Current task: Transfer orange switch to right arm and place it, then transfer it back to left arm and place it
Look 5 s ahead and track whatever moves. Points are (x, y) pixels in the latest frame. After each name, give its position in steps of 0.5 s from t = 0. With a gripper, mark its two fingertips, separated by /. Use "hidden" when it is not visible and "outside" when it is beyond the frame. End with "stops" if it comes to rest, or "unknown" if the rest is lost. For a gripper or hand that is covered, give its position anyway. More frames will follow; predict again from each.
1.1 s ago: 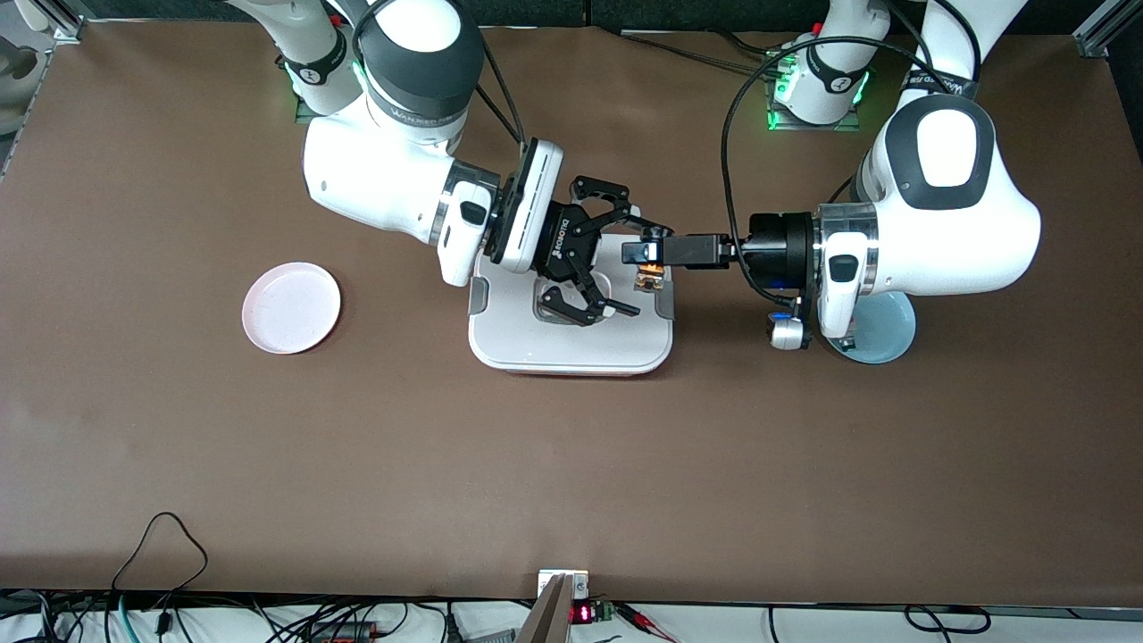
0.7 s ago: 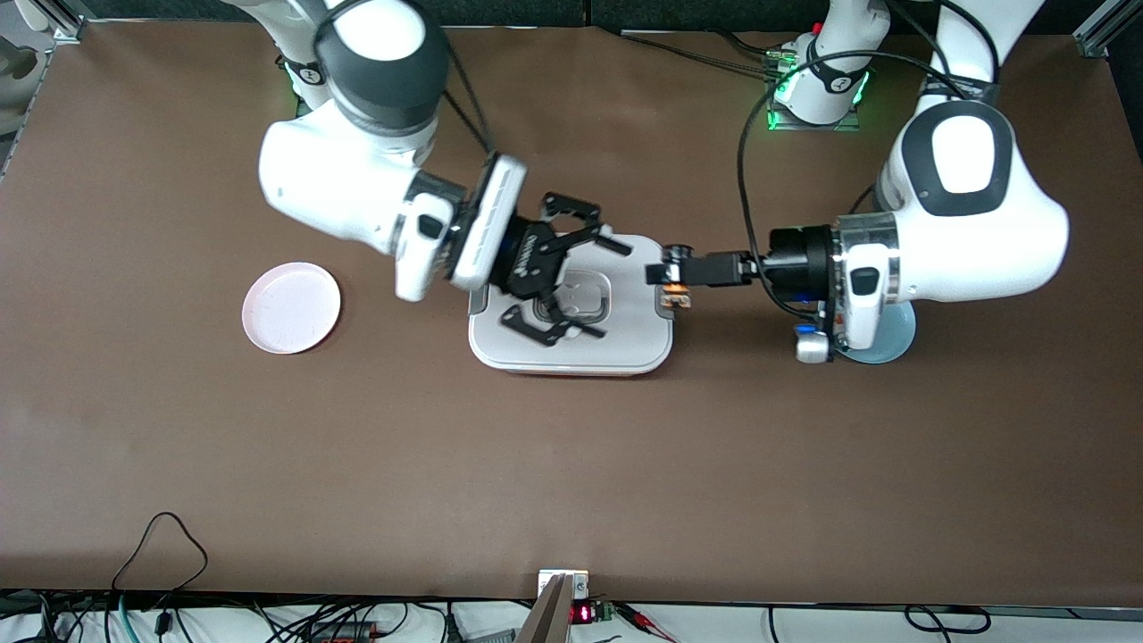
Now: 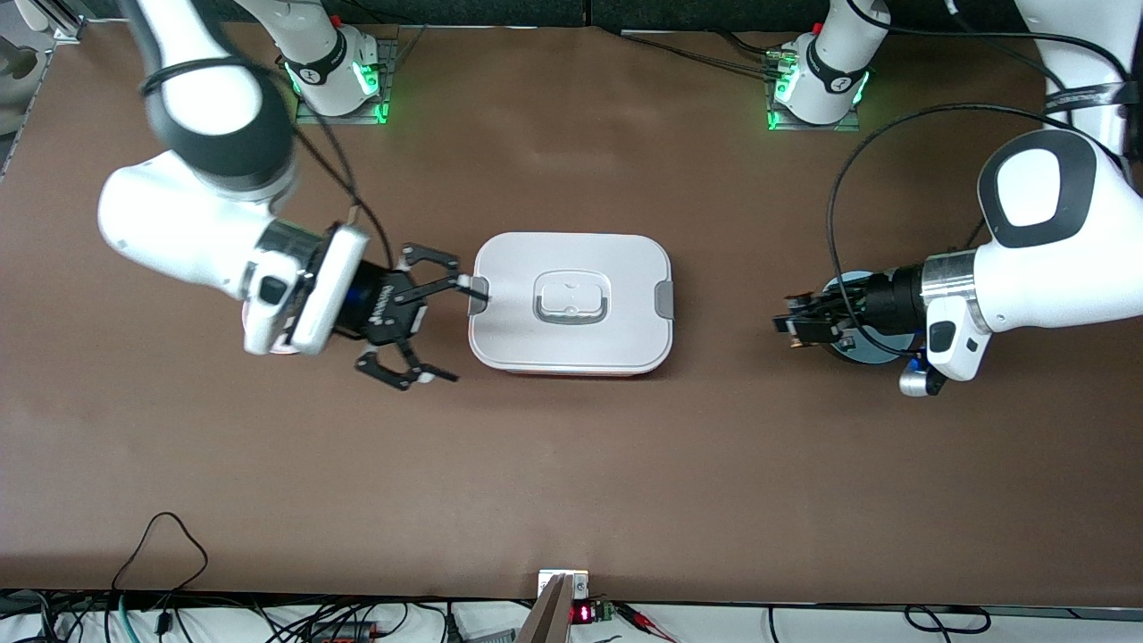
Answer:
orange and black switch: (800, 332) (861, 320) (885, 318) (889, 321) (891, 324) (879, 316) stops
robot's left gripper: (774, 324)/(787, 312) (847, 333)/(858, 311) (894, 336)/(898, 311) (895, 338)/(894, 315) (887, 341)/(883, 320) (874, 329)/(871, 309) (887, 345)/(881, 301) (915, 356)/(931, 307) (958, 301)/(1003, 267) (1010, 222)/(1075, 203) (1024, 190)/(1101, 191)
robot's right gripper: (461, 378)/(490, 306) (414, 362)/(447, 300) (339, 344)/(380, 309) (288, 288)/(344, 279) (118, 231)/(193, 238) (69, 266)/(143, 279) (15, 263)/(87, 277) (25, 255)/(96, 267) (29, 240)/(101, 250) (23, 229)/(97, 238) (29, 216)/(103, 223)

